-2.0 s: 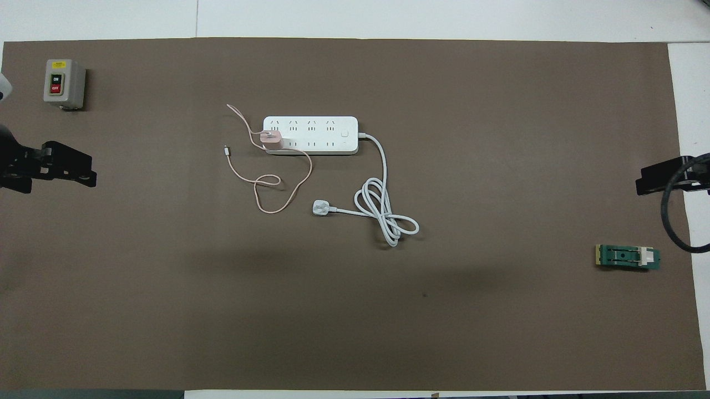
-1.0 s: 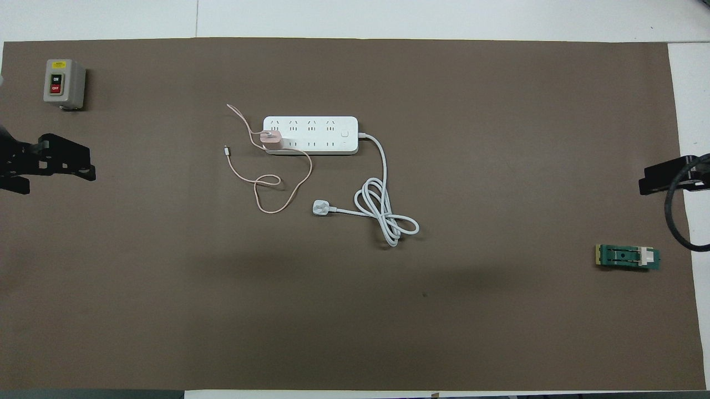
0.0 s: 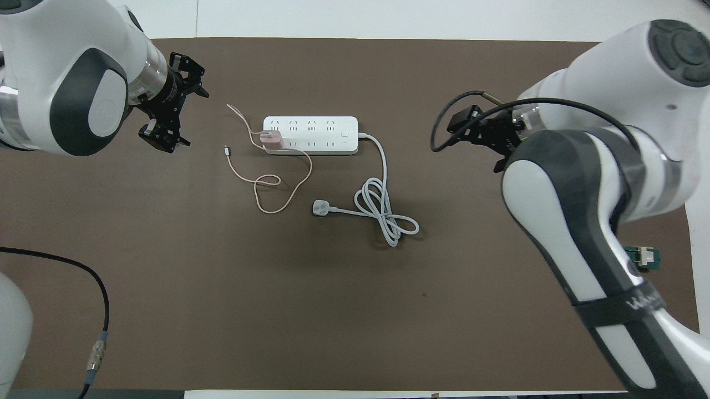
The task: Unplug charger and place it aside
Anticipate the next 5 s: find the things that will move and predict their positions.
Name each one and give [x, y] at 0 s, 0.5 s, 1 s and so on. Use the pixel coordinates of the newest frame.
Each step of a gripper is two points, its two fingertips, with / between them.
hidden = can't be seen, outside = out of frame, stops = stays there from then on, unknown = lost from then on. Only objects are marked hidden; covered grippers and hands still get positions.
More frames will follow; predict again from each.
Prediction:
pink charger with cable: [271, 139] [271, 139] [271, 139] [271, 139] [271, 139] [271, 139] [271, 139] [271, 139] [260, 135] [214, 124] [143, 124]
robot's left gripper: [210, 93]/[197, 138] [256, 102]/[250, 142] [267, 115]/[260, 154] [268, 124]/[263, 154] [267, 133]/[264, 146] [267, 133]/[264, 146] [267, 133]/[264, 147] [267, 133]/[264, 147] [265, 132]/[263, 145] [197, 113]/[192, 127] [106, 123]/[97, 137]
robot's right gripper: [464, 165]/[428, 136] [344, 163]/[333, 123] [329, 155]/[325, 117] [331, 154]/[327, 118] [330, 156]/[325, 120] [338, 153]/[333, 116] [338, 152]/[333, 117] [338, 152]/[333, 117] [338, 152]/[333, 117] [338, 152]/[333, 117] [339, 140]/[333, 102]

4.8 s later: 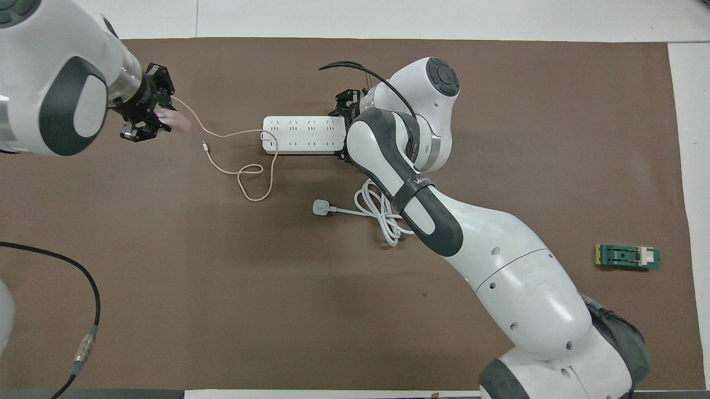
pink charger with cable: [171, 119] [101, 132] [84, 153] [89, 167] [115, 165] stops
robot's left gripper: [144, 115]/[137, 129] [68, 132]/[56, 144] [69, 151]/[54, 160] [82, 158]/[62, 170] [76, 134]/[28, 158] [83, 146]/[26, 161] [70, 163]/[5, 177] [68, 172]/[2, 183] [66, 198]/outside [57, 202]/outside [71, 200]/[4, 202]
robot's right gripper: [338, 151]/[332, 115] [367, 120]/[360, 76] [454, 121]/[434, 69] [570, 125]/[523, 89] [676, 128]/[611, 124] outside/[664, 190] outside/[658, 193] outside/[655, 193] outside/[650, 192] stops

